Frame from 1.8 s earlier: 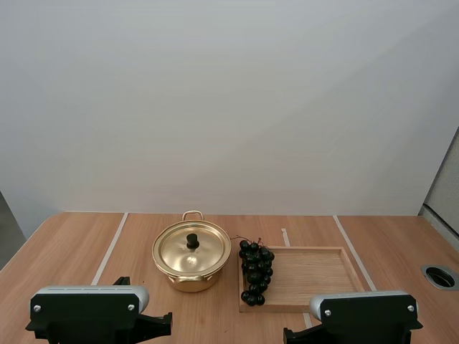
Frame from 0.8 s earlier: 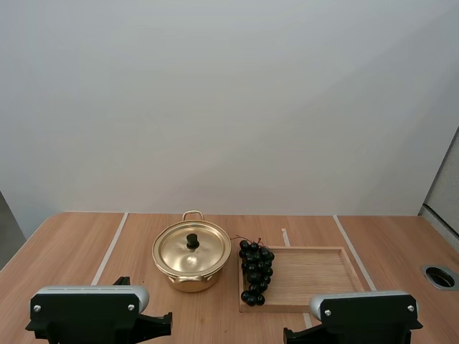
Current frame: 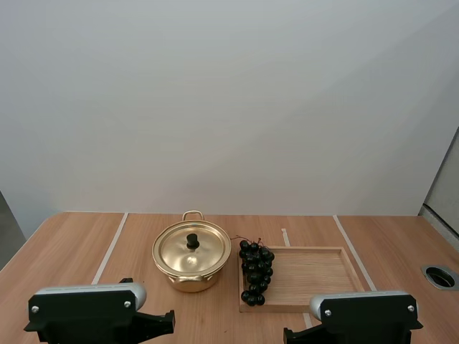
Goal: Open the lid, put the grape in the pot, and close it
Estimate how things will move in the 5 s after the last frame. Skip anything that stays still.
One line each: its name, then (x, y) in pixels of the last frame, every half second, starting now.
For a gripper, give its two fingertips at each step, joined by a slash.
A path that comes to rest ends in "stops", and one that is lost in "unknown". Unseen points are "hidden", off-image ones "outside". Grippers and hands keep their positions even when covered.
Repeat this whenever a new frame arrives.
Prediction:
gold pot lid with black knob: (191, 248) (191, 248) (191, 248) (191, 248) (191, 248) (191, 248) (191, 248) (191, 248) (191, 248) (190, 248) (180, 220)
robot's left gripper: (128, 286)/(128, 286) (91, 212)/(91, 212) (65, 229)/(65, 229) (98, 215)/(98, 215) (115, 219)/(142, 223) (120, 220)/(157, 231) (163, 224)/(188, 248) (186, 222)/(205, 244) (188, 229)/(205, 250) (193, 240)/(200, 249) (185, 212)/(192, 221)
robot's right gripper: (325, 304)/(326, 304) (346, 237)/(346, 237) (345, 239)/(345, 239) (326, 238)/(326, 238) (305, 247)/(314, 246) (285, 238)/(324, 239) (283, 238)/(323, 239) (283, 238)/(323, 239) (283, 238)/(323, 239) (283, 238)/(323, 239) (284, 233)/(323, 234)

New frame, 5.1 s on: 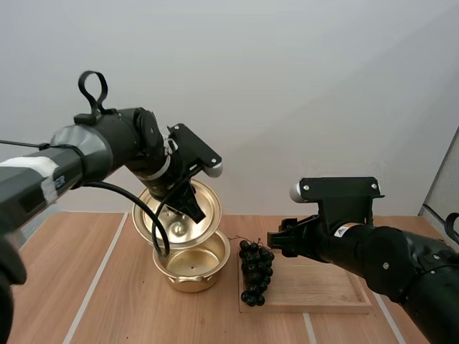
gold pot lid with black knob: (177, 214) (156, 81) (145, 42) (146, 44) (146, 44) (147, 45) (148, 45) (148, 45) (148, 45) (141, 31) (132, 14)
bunch of dark grapes: (256, 272) (256, 272) (256, 272) (256, 272) (256, 272) (256, 272) (258, 271) (262, 266) (267, 242) (236, 230) (197, 223)
robot's left gripper: (183, 197)/(191, 206) (158, 66)/(172, 77) (146, 20)/(162, 33) (146, 23)/(162, 35) (146, 23)/(162, 36) (148, 24)/(164, 36) (148, 24)/(164, 36) (148, 24)/(164, 36) (148, 24)/(164, 36) (147, 24)/(164, 36) outside/(151, 11)
robot's right gripper: (280, 232)/(319, 232) (255, 233)/(292, 228) (245, 232)/(279, 230) (239, 250)/(270, 244) (240, 255)/(271, 251) (243, 263)/(273, 261) (246, 274)/(275, 271) (253, 272)/(273, 268) (256, 240)/(274, 236) (222, 237)/(239, 229) (184, 215)/(201, 206)

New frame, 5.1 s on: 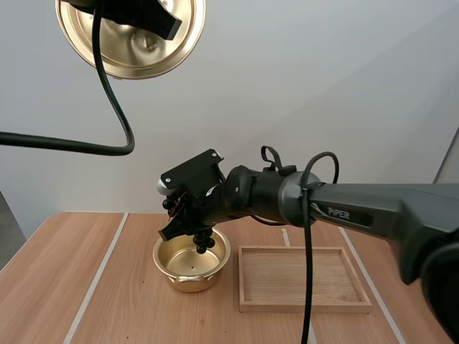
gold pot lid with black knob: (131, 10) (125, 1) (125, 1) (125, 1) (125, 1) (128, 26) (137, 72) (168, 170) (187, 220) (191, 235) (193, 243)
bunch of dark grapes: (189, 221) (187, 247) (186, 254) (186, 256) (184, 258) (183, 259) (183, 259) (183, 259) (183, 259) (183, 259) hidden
robot's left gripper: outside outside outside outside outside (127, 1)/(147, 16) (138, 48)/(154, 61) (172, 167)/(181, 178) (193, 207)/(200, 216) (198, 226)/(203, 234) (199, 236)/(204, 244)
robot's right gripper: (178, 221)/(194, 211) (178, 257)/(193, 247) (181, 267)/(195, 257) (175, 271)/(200, 253) (170, 247)/(197, 229) (197, 243)/(198, 243) (253, 256)/(253, 256) (272, 259)/(273, 258) stops

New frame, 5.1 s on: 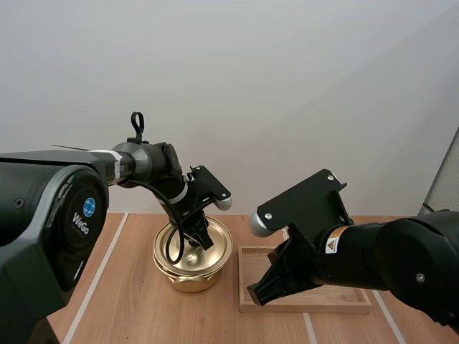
robot's left gripper: (199, 236)/(204, 244) (199, 238)/(204, 246) (198, 238)/(204, 247) (191, 212)/(208, 236) (177, 179)/(199, 209) (172, 186)/(172, 186) (164, 199)/(164, 199) (138, 221)/(138, 221) (127, 209)/(127, 209) stops
robot's right gripper: (273, 260)/(273, 260) (273, 260)/(273, 260) (272, 260)/(272, 260) (272, 260)/(272, 260) (274, 257)/(274, 257) (281, 260)/(281, 260) (284, 259)/(284, 259) (309, 235)/(309, 235) (348, 197)/(348, 197) (339, 226)/(339, 226) (334, 257)/(334, 257)

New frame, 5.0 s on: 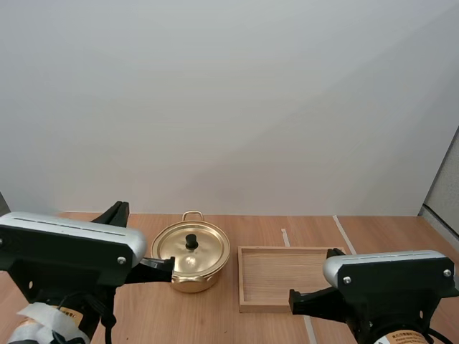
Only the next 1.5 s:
robot's left gripper: (125, 211)/(125, 211) (137, 247)/(137, 247) (138, 271)/(138, 271) (139, 288)/(139, 288)
robot's right gripper: (334, 257)/(334, 257) (333, 277)/(333, 277) (327, 294)/(327, 294) (325, 303)/(325, 303)

